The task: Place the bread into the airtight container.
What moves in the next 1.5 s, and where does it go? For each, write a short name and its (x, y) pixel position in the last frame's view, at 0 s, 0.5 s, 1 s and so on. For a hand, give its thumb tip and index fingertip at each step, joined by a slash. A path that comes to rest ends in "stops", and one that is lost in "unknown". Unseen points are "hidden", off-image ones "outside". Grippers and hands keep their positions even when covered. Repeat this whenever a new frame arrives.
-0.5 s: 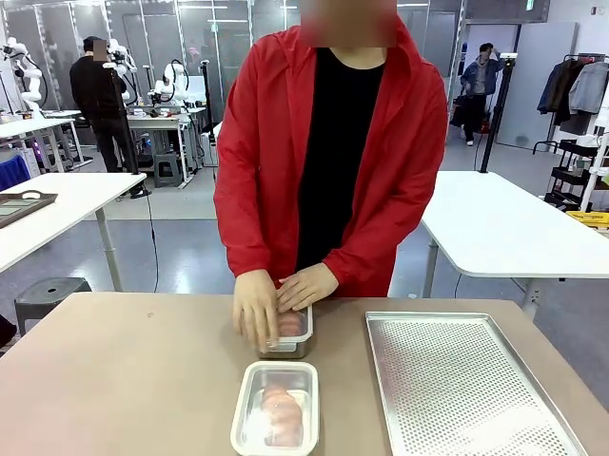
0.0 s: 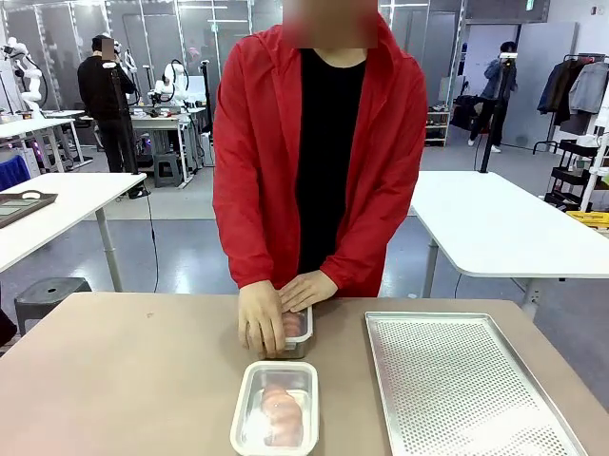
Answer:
human hand on the left: (281, 322)/(281, 350) (248, 308)/(245, 325) (215, 294)/(209, 299) (245, 292)/(237, 296)
human hand on the right: (285, 285)/(277, 296) (318, 279)/(314, 287) (352, 272)/(351, 277) (342, 287)/(347, 292)

